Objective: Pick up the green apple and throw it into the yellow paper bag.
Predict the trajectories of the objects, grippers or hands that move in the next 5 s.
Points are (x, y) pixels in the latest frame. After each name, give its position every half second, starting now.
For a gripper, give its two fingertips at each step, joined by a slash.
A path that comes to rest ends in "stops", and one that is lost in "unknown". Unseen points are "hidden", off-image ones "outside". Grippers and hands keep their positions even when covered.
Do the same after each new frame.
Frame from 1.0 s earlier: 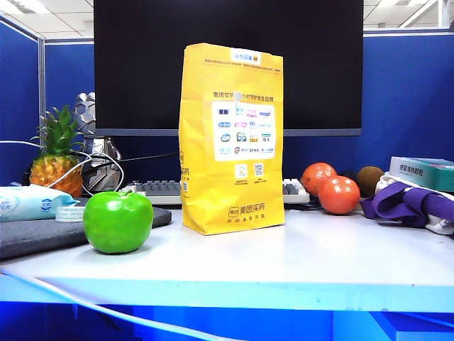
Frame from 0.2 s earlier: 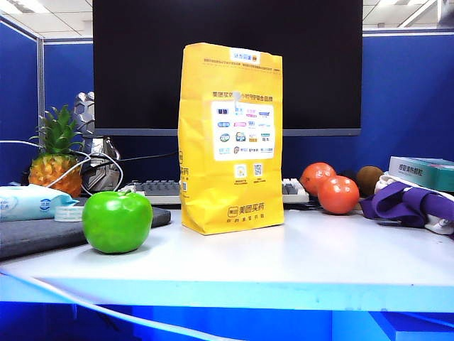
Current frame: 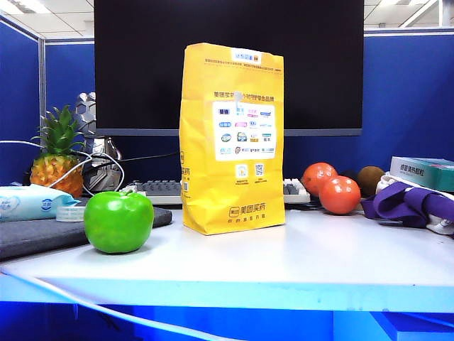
green apple: (118, 222) (118, 222) (118, 222) (116, 222) (108, 222) (99, 222) (91, 206) (115, 88) hidden (221, 20) hidden
robot's left gripper: outside (49, 22)/outside (85, 120)/(117, 106) (104, 195)/(134, 206) (116, 196)/(147, 207) (104, 215)/(133, 230) (96, 214)/(113, 230) (126, 71)/(148, 78) outside outside outside
robot's right gripper: outside outside (324, 45)/(358, 97) (264, 68)/(293, 124) (265, 87)/(296, 138) (265, 88)/(295, 137) (266, 88)/(297, 133) (261, 61)/(291, 106) outside outside outside

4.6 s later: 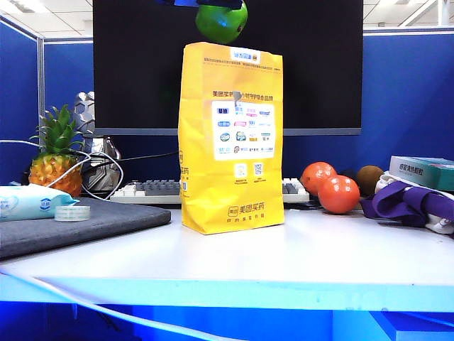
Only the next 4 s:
robot's right gripper: outside outside outside outside outside (415, 8)/outside (424, 115)/outside (423, 135)/outside unknown

